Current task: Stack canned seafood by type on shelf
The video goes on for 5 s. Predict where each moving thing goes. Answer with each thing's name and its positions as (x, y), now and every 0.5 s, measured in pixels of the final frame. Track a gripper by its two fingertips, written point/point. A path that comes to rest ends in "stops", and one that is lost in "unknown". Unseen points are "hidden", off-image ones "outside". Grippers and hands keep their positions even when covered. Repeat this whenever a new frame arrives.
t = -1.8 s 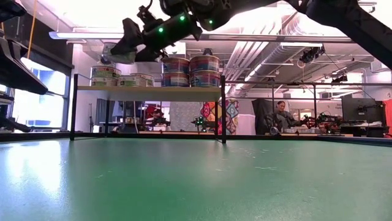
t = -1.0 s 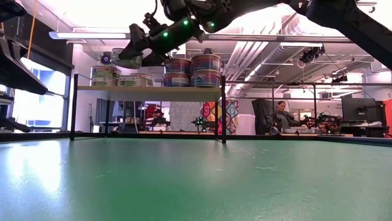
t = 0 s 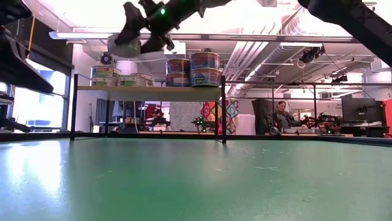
green-label seafood can: (124, 46) (133, 60) (116, 28) (124, 31) (132, 34) (137, 37) (132, 37) (128, 43) (137, 62) (135, 67) (133, 69)
robot's left gripper: (53, 90)/(53, 90) (53, 90)/(53, 90) (62, 77)/(62, 77) outside outside/(103, 12) (137, 20)/(130, 39) (131, 20)/(128, 30) (127, 35)/(125, 45) (140, 55)/(138, 62) (140, 61)/(138, 68) (136, 59)/(132, 72)
robot's right gripper: (119, 42)/(136, 52) (126, 58)/(142, 65) (113, 28)/(130, 33) (134, 39)/(145, 48) (136, 34)/(151, 55) (135, 28)/(148, 51) (138, 31)/(150, 54) (162, 53)/(179, 66) (168, 35)/(189, 47) stops

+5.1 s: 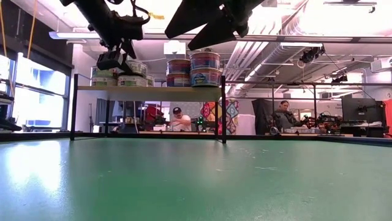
robot's left gripper: (136, 58)/(132, 71) (132, 46)/(131, 59) (138, 43)/(140, 46) (135, 47)/(136, 47) (135, 44)/(136, 43) (136, 44)/(137, 43) (135, 43)/(136, 42) (127, 47)/(127, 44) (135, 35)/(132, 22) (117, 45)/(114, 35) (106, 49)/(105, 48)
robot's right gripper: (168, 34)/(189, 47) (168, 35)/(189, 48) (212, 24)/(221, 25) (195, 64)/(198, 64) (201, 75)/(201, 75) (205, 77)/(205, 77) (208, 74)/(208, 74) (240, 45)/(240, 45) (290, 37)/(290, 37) (317, 40)/(317, 40) (320, 40)/(320, 40)

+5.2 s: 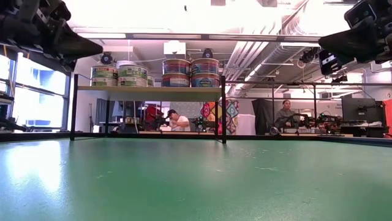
robot's left gripper: (103, 51)/(103, 51) (93, 51)/(93, 51) (94, 37)/(94, 37) (100, 55)/(100, 55) stops
robot's right gripper: (320, 41)/(320, 41) (326, 45)/(326, 45) (330, 40)/(330, 40) (313, 54)/(313, 54) (311, 57)/(311, 57) stops

